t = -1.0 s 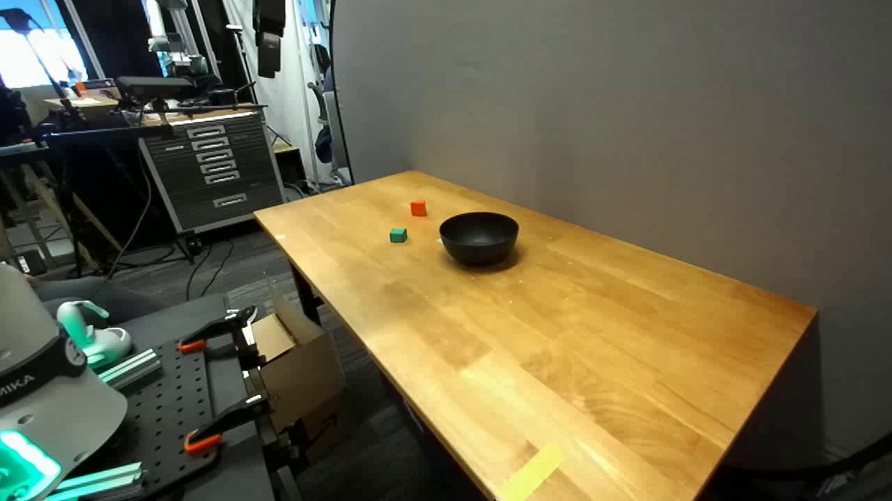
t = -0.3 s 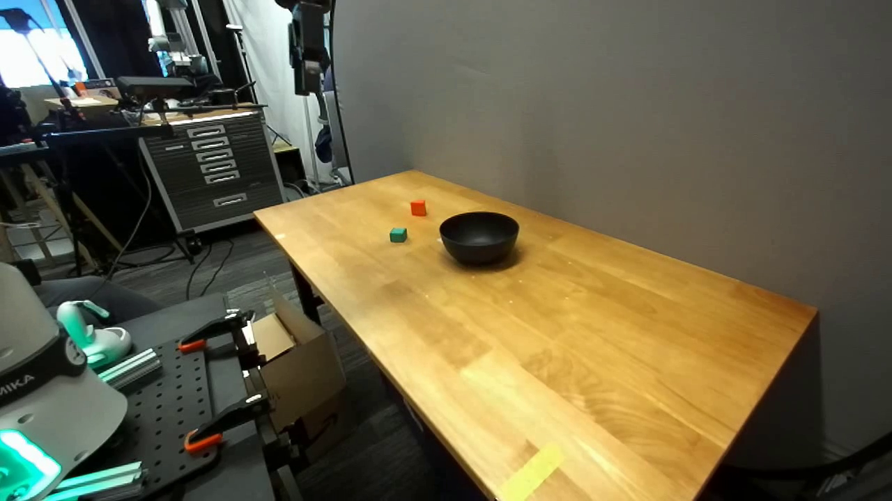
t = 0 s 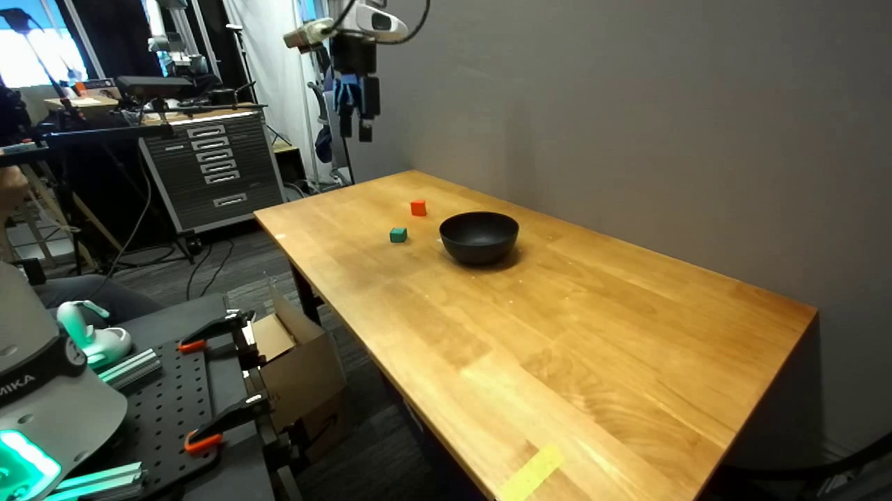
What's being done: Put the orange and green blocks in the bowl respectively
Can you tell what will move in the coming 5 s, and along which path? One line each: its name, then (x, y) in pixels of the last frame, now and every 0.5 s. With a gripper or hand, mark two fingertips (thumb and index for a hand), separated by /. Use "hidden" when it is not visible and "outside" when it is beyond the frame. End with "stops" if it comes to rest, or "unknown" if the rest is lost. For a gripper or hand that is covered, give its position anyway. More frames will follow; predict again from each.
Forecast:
operator's hand: (4, 167)/(14, 170) (13, 172)/(25, 174) (6, 199)/(18, 203) (8, 208)/(19, 212) (9, 212)/(20, 216) (9, 214)/(21, 218) (6, 214)/(14, 218) (4, 206)/(10, 210) (8, 190)/(17, 192) (13, 174)/(25, 174) (25, 151)/(39, 152)
gripper: (365, 140)/(347, 137) (403, 181)/(378, 174) (410, 213)/(385, 202) (404, 228)/(379, 216) (413, 234)/(389, 223) (411, 239)/(387, 228) (402, 242)/(391, 236) (419, 231)/(409, 227) (458, 182)/(449, 184) (464, 192)/(450, 197) (447, 181)/(425, 178)

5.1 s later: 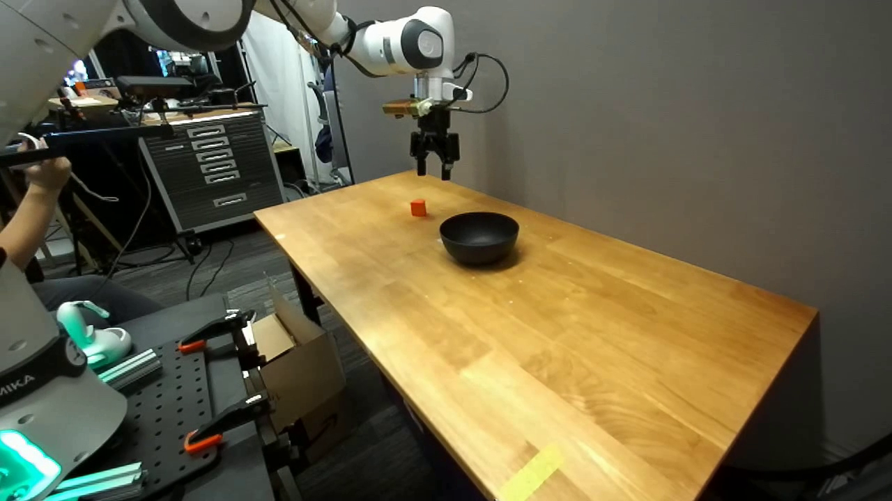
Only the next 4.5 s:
orange block: (418, 207) (418, 207) (418, 207) (419, 206) (433, 193) (464, 172) (477, 209) hidden hidden hidden
operator's hand: (28, 147)/(42, 149) (40, 161)/(57, 158) (38, 174)/(52, 171) (22, 178)/(37, 176) outside outside outside outside outside outside
gripper: (446, 180)/(423, 176) (441, 186)/(415, 180) (429, 205)/(402, 196) (422, 215)/(404, 210) (439, 204)/(426, 202) (478, 170)/(466, 173) (485, 190)/(475, 194) (441, 201)/(425, 204) (406, 155)/(383, 156) unknown

